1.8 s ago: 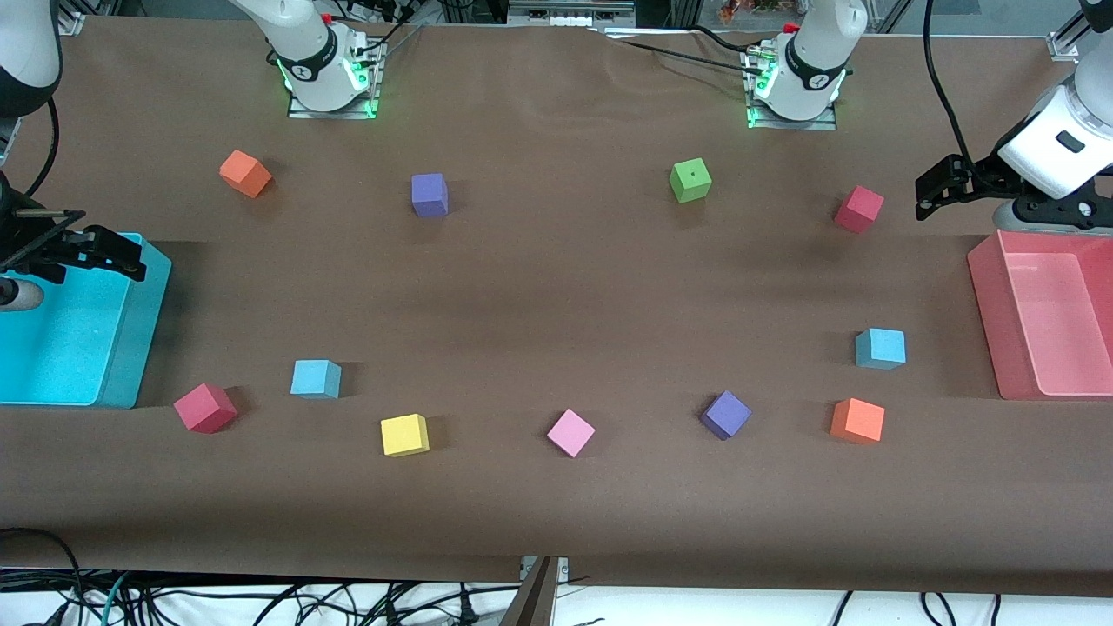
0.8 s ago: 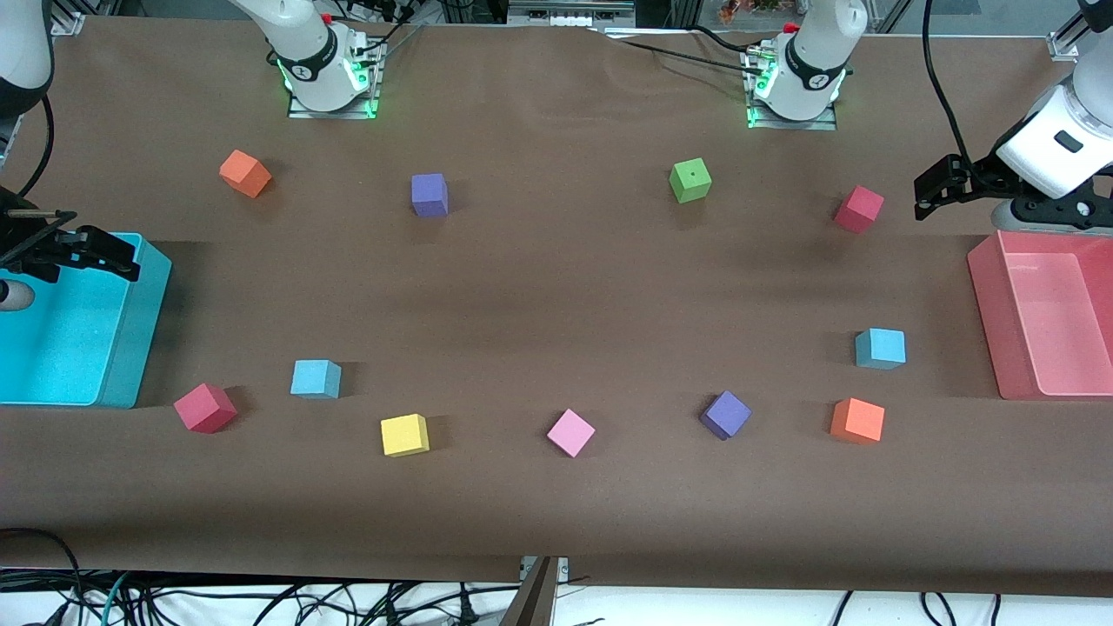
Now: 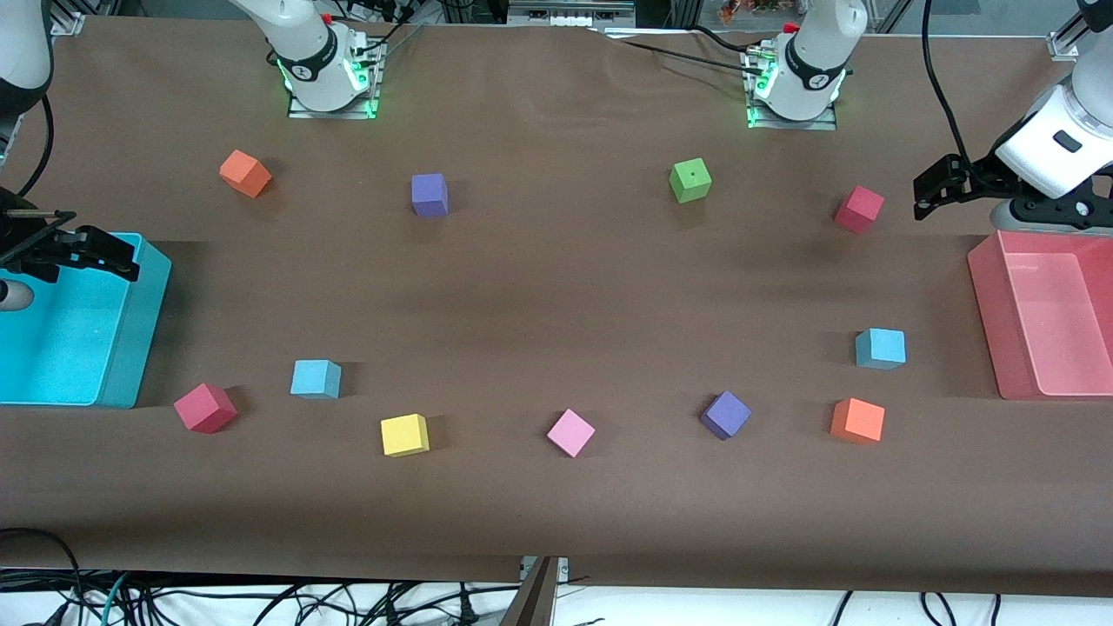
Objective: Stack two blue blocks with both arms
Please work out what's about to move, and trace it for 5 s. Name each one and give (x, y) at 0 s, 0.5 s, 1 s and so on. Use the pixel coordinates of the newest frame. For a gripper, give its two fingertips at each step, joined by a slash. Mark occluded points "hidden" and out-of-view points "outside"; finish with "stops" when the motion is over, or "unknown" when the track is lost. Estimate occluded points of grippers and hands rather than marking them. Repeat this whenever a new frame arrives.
light blue block: (315, 379) (315, 379) (315, 379) (315, 379) (315, 379) (315, 379) (315, 379) (315, 379) (319, 380) (336, 376) (444, 342)
robot's right gripper: (60, 276)/(133, 275) (60, 276)/(133, 275) (60, 276)/(133, 275) (67, 279)/(139, 278) (176, 326)/(235, 322) (238, 362)/(288, 358) (262, 378)/(310, 375) (282, 385)/(328, 381) (296, 385)/(327, 382) (313, 385)/(342, 381) (433, 343)/(464, 343)

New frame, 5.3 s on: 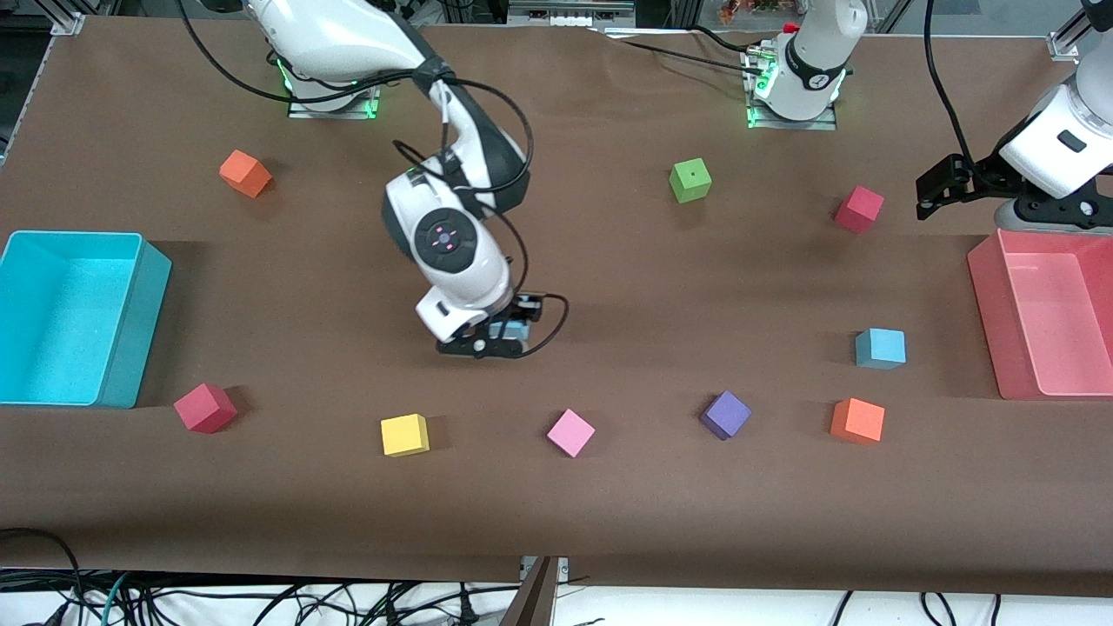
light blue block: (510, 325) (574, 302) (579, 295) (585, 287) stops
robot's left gripper: (921, 213)/(993, 218) (921, 213)/(993, 218) (921, 213)/(993, 218) (921, 213)/(994, 218) (921, 212)/(994, 217) (914, 209)/(985, 213) (906, 218)/(974, 222) (896, 269)/(956, 271) (889, 335)/(942, 342) (861, 352)/(909, 360) (861, 346)/(908, 355)
robot's right gripper: (492, 320)/(522, 322) (560, 297)/(588, 300) (571, 291)/(598, 293) (562, 293)/(607, 292) (511, 325)/(557, 305) (479, 358)/(511, 319) (507, 369)/(528, 325) (526, 358)/(536, 312) (535, 344)/(540, 298) (550, 336)/(553, 290) (555, 332)/(558, 286)

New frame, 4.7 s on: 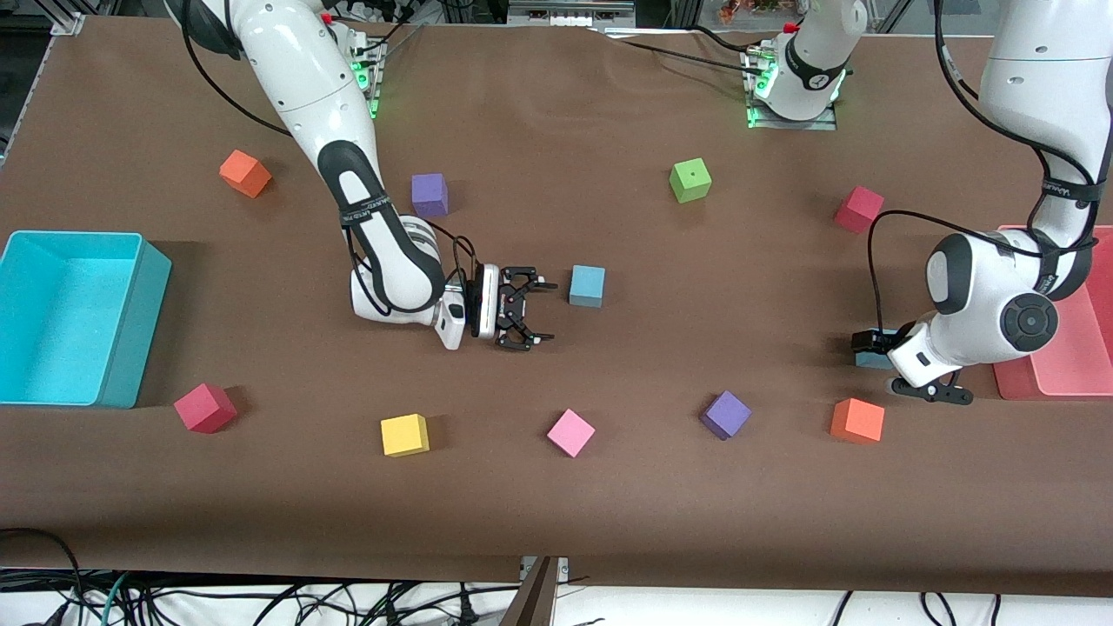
light blue block: (880, 348) (882, 344) (882, 344) (880, 340) (879, 336) (835, 322) (748, 299) (661, 275) (608, 269) (590, 276) (587, 280)
robot's left gripper: (856, 348)/(903, 356) (861, 345)/(908, 354) (860, 345)/(906, 353) (866, 347)/(899, 354) (880, 342)/(915, 349) (817, 329)/(855, 333) (715, 299)/(752, 299) (630, 262)/(665, 259) (588, 267)/(622, 264) (580, 274)/(613, 270) (580, 277)/(613, 272)

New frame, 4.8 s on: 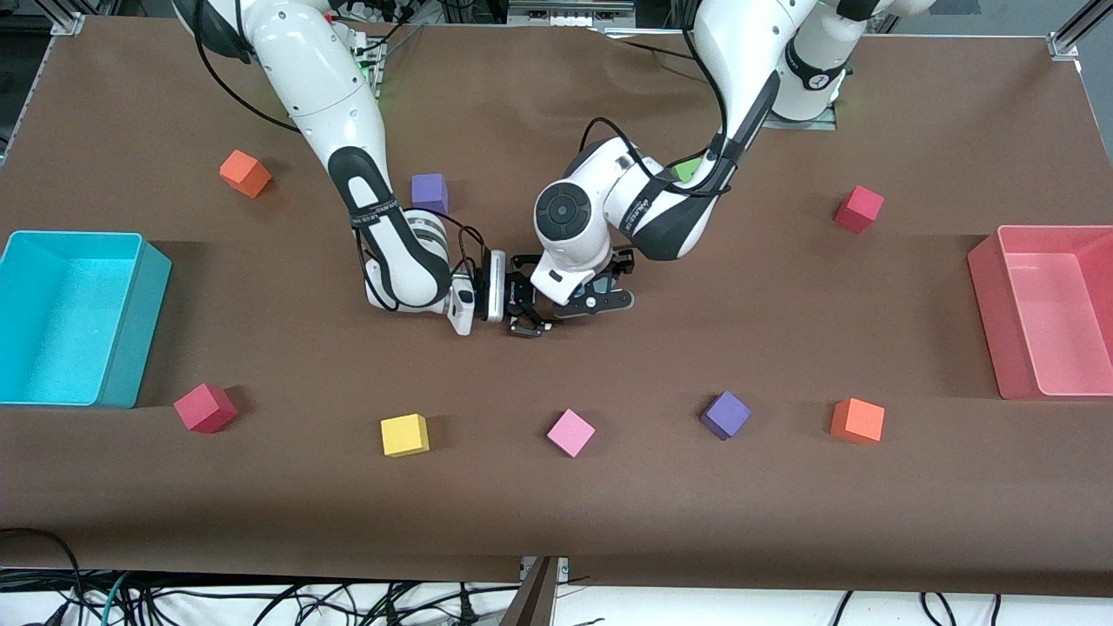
robot's left gripper: (580, 277)/(613, 272) (573, 279)/(616, 272) (569, 280)/(616, 273) (548, 270)/(598, 262) (583, 254)/(637, 246) (619, 242)/(677, 234) (692, 203)/(756, 197) (766, 172)/(835, 172) (862, 189)/(929, 190) (870, 190)/(939, 190) (873, 189)/(942, 190)
robot's right gripper: (564, 320)/(565, 276) (563, 321)/(565, 276) (563, 321)/(565, 276) (563, 321)/(565, 276) (563, 320)/(564, 275) (554, 319)/(556, 275) (531, 322)/(532, 276) (482, 333)/(494, 283) (431, 356)/(469, 314) (339, 397)/(389, 358) (92, 395)/(165, 367)

